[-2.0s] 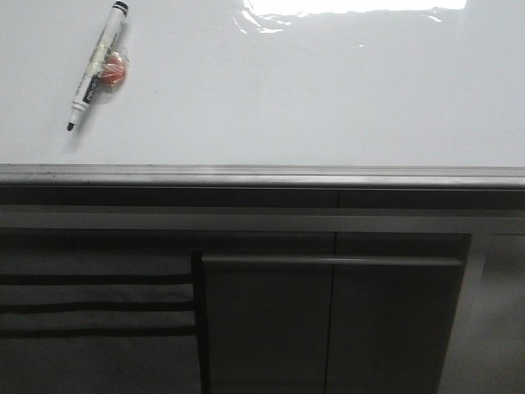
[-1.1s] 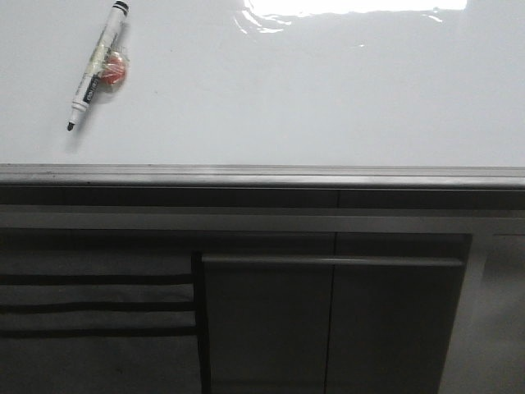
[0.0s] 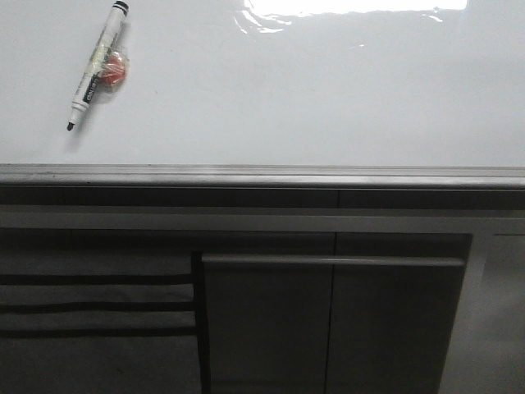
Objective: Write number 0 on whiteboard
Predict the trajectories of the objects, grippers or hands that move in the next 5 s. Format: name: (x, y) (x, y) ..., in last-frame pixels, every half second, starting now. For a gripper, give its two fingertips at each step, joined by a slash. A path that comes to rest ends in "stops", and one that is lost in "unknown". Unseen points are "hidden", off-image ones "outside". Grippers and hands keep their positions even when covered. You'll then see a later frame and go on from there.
white marker with taped red magnet: (98, 66) (98, 66) (98, 66) (98, 66) (99, 63) (94, 94) (240, 95) (254, 86) (260, 81) hidden hidden
robot's left gripper: outside outside (34, 73)/(73, 79) (67, 87)/(102, 95) (82, 91)/(93, 94) (70, 130)/(74, 135) (183, 135)/(182, 144) (211, 119)/(211, 129) (214, 117)/(214, 126) (212, 114)/(212, 126) outside
robot's right gripper: outside outside outside outside outside outside (380, 52)/(383, 43) (313, 22)/(318, 13) (304, 52)/(308, 41) (307, 53)/(308, 47) outside

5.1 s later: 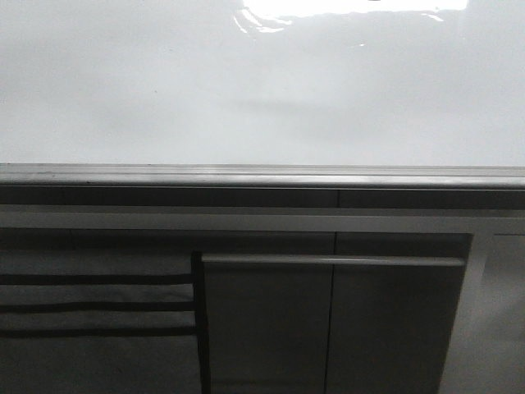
white marker with taped red magnet: hidden hidden (322, 83) (322, 71) (323, 59) hidden hidden hidden (113, 2) (113, 11) (111, 27)
robot's left gripper: outside outside outside outside outside outside (189, 2)/(210, 20) (191, 20)/(195, 25) outside (94, 61)/(101, 61) (97, 69)/(112, 71)
robot's right gripper: outside outside/(448, 3) (354, 33)/(363, 37) (367, 20)/(376, 23) outside outside outside outside outside outside outside

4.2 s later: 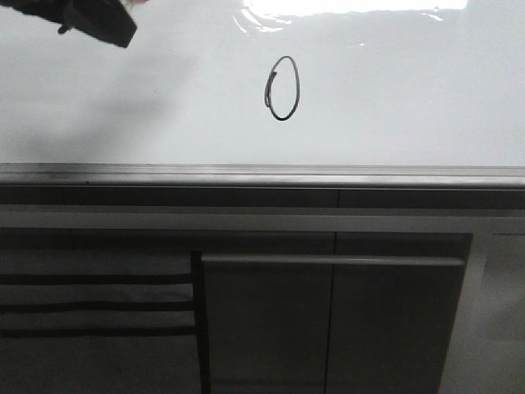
white marker with taped red magnet: (113, 2) (112, 18) (111, 34) (110, 50) stops
robot's left gripper: (116, 28)/(123, 29) (99, 67)/(106, 67) (95, 73)/(114, 75) (82, 65)/(104, 68) outside outside outside outside outside stops

